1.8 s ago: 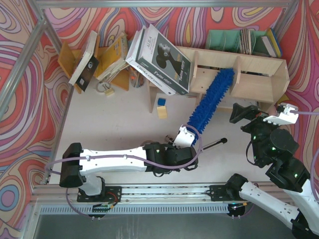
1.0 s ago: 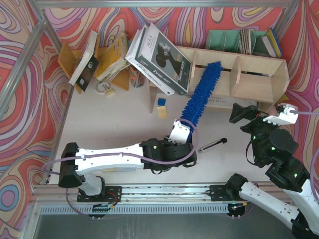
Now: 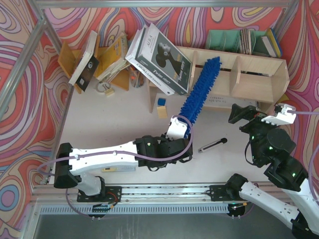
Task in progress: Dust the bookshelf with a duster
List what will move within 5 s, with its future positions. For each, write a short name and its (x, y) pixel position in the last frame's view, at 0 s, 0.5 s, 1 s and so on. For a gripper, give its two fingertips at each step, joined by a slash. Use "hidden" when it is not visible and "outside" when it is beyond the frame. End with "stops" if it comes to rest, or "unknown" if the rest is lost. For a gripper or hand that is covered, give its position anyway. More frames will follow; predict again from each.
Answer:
blue microfiber duster: (194, 102) (205, 107) (209, 108) (210, 102) (208, 102) (202, 102) (193, 97) (194, 99) (196, 102) (193, 99) (195, 103)
robot's left gripper: (170, 151)/(175, 153) (179, 154)/(184, 157) (181, 156)/(186, 159) (182, 150)/(187, 153) (177, 152)/(182, 155) (177, 150)/(182, 153) (168, 147)/(173, 149) (176, 152)/(181, 154) (169, 151)/(174, 153) (178, 151)/(183, 153) (167, 150)/(172, 152)
robot's right gripper: (235, 105)/(255, 111) (236, 105)/(256, 112) (236, 105)/(256, 112) (236, 105)/(256, 112) (236, 105)/(256, 112) (236, 105)/(256, 112) (236, 105)/(256, 112) (236, 105)/(256, 112) (226, 107)/(246, 112) (223, 112)/(244, 117) (224, 112)/(245, 117)

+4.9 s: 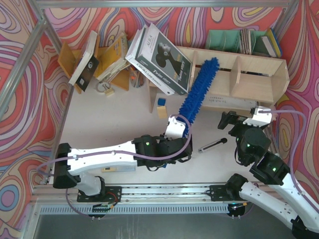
blue microfiber duster: (193, 102) (200, 104) (212, 102) (209, 99) (233, 103) (242, 111) (242, 117) (242, 108) (246, 104) (243, 104) (248, 102)
robot's left gripper: (169, 151)/(174, 154) (176, 153)/(181, 155) (185, 153)/(190, 156) (179, 149)/(184, 152) (196, 149)/(201, 152) (201, 151)/(205, 155) (202, 154)/(206, 157) (203, 146)/(207, 149) (210, 145)/(214, 149) (206, 145)/(210, 148) (213, 143)/(217, 146)
robot's right gripper: (225, 112)/(245, 117) (225, 112)/(246, 117) (226, 112)/(247, 117) (235, 108)/(255, 114) (248, 104)/(268, 110) (244, 104)/(265, 111) (233, 109)/(255, 115) (237, 110)/(259, 116) stops

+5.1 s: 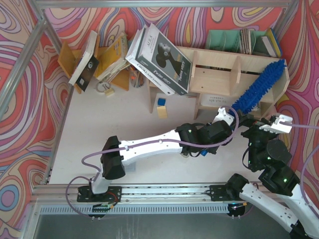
blue microfiber duster: (249, 102) (233, 104) (238, 108) (243, 113) (234, 111) (236, 113) (235, 114) (235, 114) (242, 115) (251, 116) (252, 128)
robot's left gripper: (212, 143)/(217, 146) (199, 145)/(204, 148) (202, 147)/(206, 150) (207, 152)/(211, 155) (194, 150)/(199, 154) (203, 153)/(208, 156) (194, 152)/(198, 156) (200, 154)/(205, 157) (197, 155)/(201, 159) (205, 151)/(209, 156) (206, 155)/(210, 159)
robot's right gripper: (239, 110)/(260, 117) (239, 110)/(260, 116) (239, 110)/(260, 116) (239, 110)/(260, 117) (239, 110)/(260, 117) (239, 110)/(260, 117) (239, 110)/(260, 117) (239, 110)/(260, 117) (242, 105)/(263, 111) (250, 96)/(271, 101) (248, 98)/(269, 103)

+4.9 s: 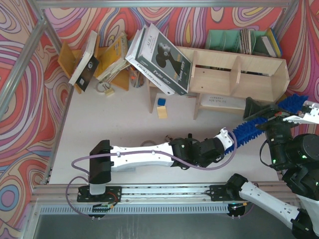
blue microfiber duster: (254, 127) (243, 134) (237, 135) (239, 132) (233, 139) (229, 137) (218, 132) (209, 124) (199, 116) (210, 116) (225, 119)
robot's left gripper: (207, 155)/(211, 160) (199, 159)/(202, 163) (196, 158)/(199, 162) (198, 155)/(201, 159) (192, 161)/(195, 165) (195, 162)/(197, 166) (179, 163)/(182, 167) (173, 160)/(177, 163) (169, 153)/(173, 156) (182, 151)/(186, 154) (194, 152)/(198, 155)
robot's right gripper: (249, 98)/(270, 103) (247, 100)/(268, 105) (247, 100)/(268, 106) (246, 101)/(267, 106) (247, 101)/(268, 107) (247, 101)/(268, 107) (246, 102)/(267, 107) (246, 102)/(266, 107) (245, 102)/(266, 107) (244, 102)/(264, 108) (243, 102)/(263, 108)

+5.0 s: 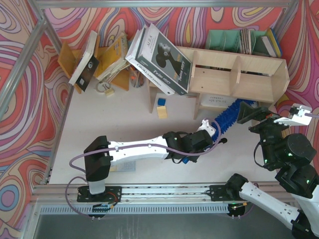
blue microfiber duster: (226, 119) (213, 118) (232, 116) (233, 123) (224, 120) (214, 114) (202, 112) (204, 109) (206, 107) (209, 107) (211, 106)
robot's left gripper: (194, 152)/(198, 155) (183, 150)/(187, 153) (201, 148)/(205, 152) (200, 154)/(204, 158) (195, 153)/(199, 157) (184, 150)/(189, 153) (176, 148)/(180, 151) (181, 147)/(186, 149) (194, 143)/(199, 145) (188, 146)/(193, 147) (193, 147)/(197, 148)

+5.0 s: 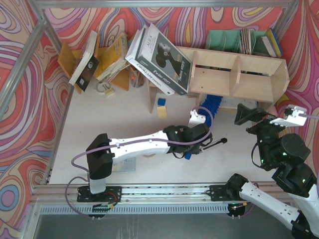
blue microfiber duster: (211, 106) (217, 111) (218, 115) (214, 114) (223, 123) (226, 127) (229, 131) (225, 132) (217, 129) (223, 136) (228, 144)
robot's left gripper: (192, 147)/(197, 148) (194, 152)/(199, 154) (185, 152)/(189, 155) (188, 152)/(192, 154) (189, 156)/(193, 160) (181, 150)/(185, 153) (189, 159)/(192, 163) (189, 160)/(192, 164) (178, 157)/(182, 161) (186, 162)/(190, 166) (180, 165)/(183, 170)

